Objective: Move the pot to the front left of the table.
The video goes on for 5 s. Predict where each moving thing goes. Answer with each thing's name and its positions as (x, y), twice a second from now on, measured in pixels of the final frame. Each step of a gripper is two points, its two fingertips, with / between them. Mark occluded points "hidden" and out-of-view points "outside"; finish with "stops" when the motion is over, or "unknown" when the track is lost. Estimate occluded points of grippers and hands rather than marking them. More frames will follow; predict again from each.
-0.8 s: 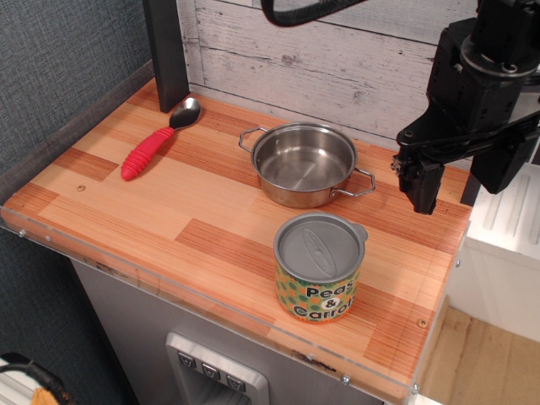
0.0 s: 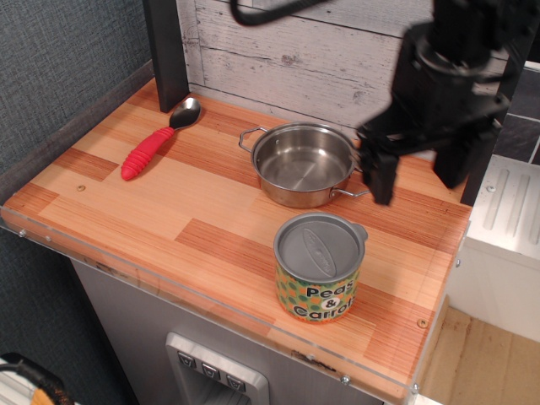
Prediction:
silver two-handled pot: (305, 165) (305, 165) (305, 165) (305, 165) (305, 165) (295, 168) (269, 149) (203, 181) (170, 199) (153, 205) (149, 203)
black robot gripper: (382, 203)/(449, 186) (337, 204)/(396, 184) (291, 204)/(343, 182) (254, 205)/(299, 181) (252, 210)/(291, 187) (252, 206)/(268, 194) (229, 189)/(240, 179) (161, 223)/(174, 212) (131, 244)/(143, 232) (116, 253)/(128, 241) (102, 253)/(125, 236)

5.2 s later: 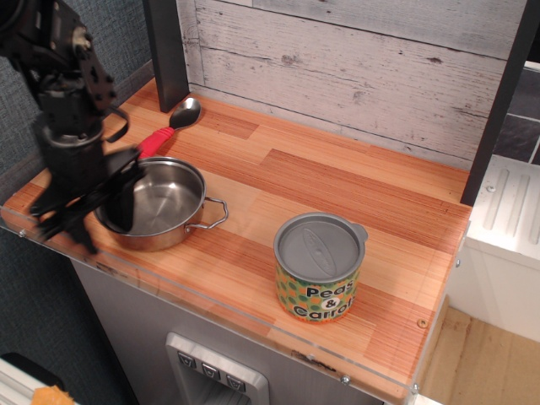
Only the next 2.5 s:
black robot gripper: (91, 252)/(125, 230) (100, 213)/(146, 190) (108, 174)/(167, 149) (134, 128)/(195, 116) (165, 89)/(226, 82) (193, 74)/(249, 71)

